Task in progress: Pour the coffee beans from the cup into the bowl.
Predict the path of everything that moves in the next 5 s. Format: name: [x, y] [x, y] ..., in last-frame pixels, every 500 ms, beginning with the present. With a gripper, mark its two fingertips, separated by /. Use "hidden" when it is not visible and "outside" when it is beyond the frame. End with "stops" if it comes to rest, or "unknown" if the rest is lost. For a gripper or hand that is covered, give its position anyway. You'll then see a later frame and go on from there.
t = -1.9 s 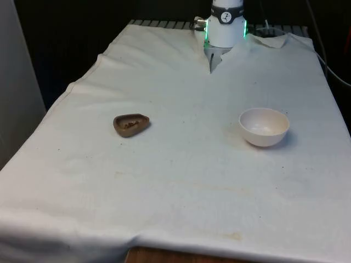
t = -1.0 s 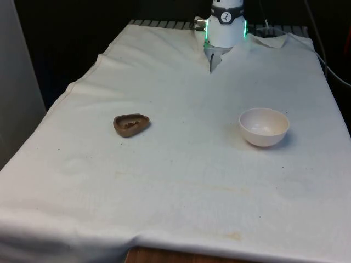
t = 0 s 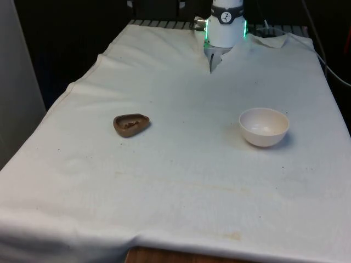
black two-finger gripper: [135, 18]/[177, 20] [123, 38]/[165, 40] [112, 57]/[153, 60] [106, 79]/[146, 80] [104, 97]/[143, 95] [105, 109]/[143, 104] [102, 124]/[139, 117] [100, 128]/[135, 119] [96, 130]/[132, 120] [91, 131]/[127, 122] [86, 132]/[122, 122]

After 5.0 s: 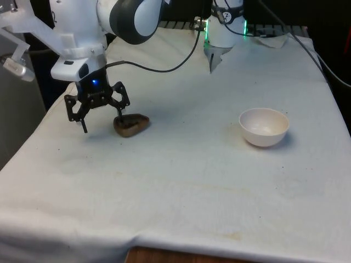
brown wooden cup: [131, 124] [131, 124] [131, 124] [127, 125] [124, 125] [128, 120] [136, 114] [145, 108] [153, 105] [159, 105] [165, 105]
coffee beans: [131, 125] [131, 125] [131, 125] [127, 125] [123, 125] [127, 120] [135, 114] [143, 108] [151, 105] [157, 105] [164, 106]
black two-finger gripper: [86, 132]/[122, 122] [89, 133]/[124, 122] [89, 133]/[125, 122] [97, 132]/[119, 125] [105, 132]/[113, 129] [111, 127]/[116, 124] [118, 121]/[124, 119] [127, 116]/[132, 113] [135, 112]/[140, 110] [140, 113]/[146, 111] [146, 113]/[152, 111]

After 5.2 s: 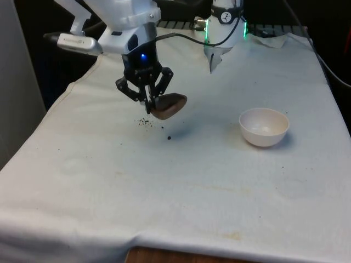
brown wooden cup: [168, 105] [171, 94] [174, 84] [183, 85] [193, 86] [200, 83] [209, 83] [219, 85] [227, 89] [234, 93] [241, 94]
coffee beans: [166, 106] [169, 95] [173, 84] [182, 85] [192, 87] [200, 84] [208, 83] [219, 85] [226, 88] [234, 91] hidden
black two-finger gripper: [149, 113]/[154, 111] [150, 101]/[156, 99] [153, 90]/[160, 88] [162, 90]/[169, 88] [172, 90]/[178, 89] [180, 87]/[186, 85] [188, 85]/[195, 84] [198, 87]/[205, 86] [206, 90]/[212, 89] [213, 93]/[219, 92] [219, 93]/[226, 92]

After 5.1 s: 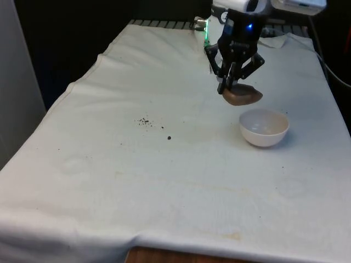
brown wooden cup: [242, 95] [242, 95] [240, 94] [246, 96] [253, 97] [254, 96] [257, 93] [259, 89] [260, 85] [261, 79] [265, 74]
black two-finger gripper: [220, 93]/[227, 92] [222, 92]/[228, 91] [220, 90]/[227, 89] [227, 90]/[233, 90] [235, 90]/[241, 90] [238, 87]/[244, 87] [243, 82]/[248, 83] [247, 77]/[252, 78] [249, 70]/[254, 72] [252, 61]/[258, 65] [257, 56]/[262, 60]

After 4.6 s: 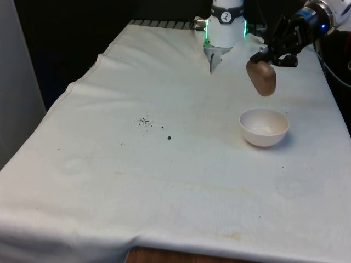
brown wooden cup: [262, 77] [266, 73] [271, 70] [270, 71] [269, 72] [270, 70] [271, 67] [269, 66] [260, 67] [246, 66] [232, 65]
black two-finger gripper: [253, 60]/[258, 63] [259, 55]/[263, 59] [264, 49]/[268, 54] [265, 50]/[268, 55] [265, 51]/[269, 56] [269, 49]/[271, 55] [271, 46]/[274, 52] [270, 45]/[272, 51] [259, 45]/[261, 51] [243, 44]/[246, 49] [227, 42]/[231, 48]

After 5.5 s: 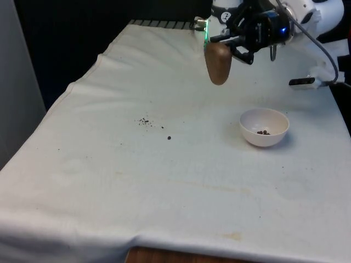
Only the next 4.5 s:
brown wooden cup: [218, 62] [209, 64] [198, 66] [187, 68] [177, 71] [168, 74] [167, 77] [169, 80] stops
black two-finger gripper: [212, 39]/[216, 45] [201, 42]/[205, 48] [189, 45]/[194, 50] [178, 48]/[182, 53] [166, 51]/[170, 56] [156, 55]/[161, 60] [155, 59]/[159, 64] [157, 63]/[162, 67] [158, 65]/[163, 69] [159, 67]/[164, 71]

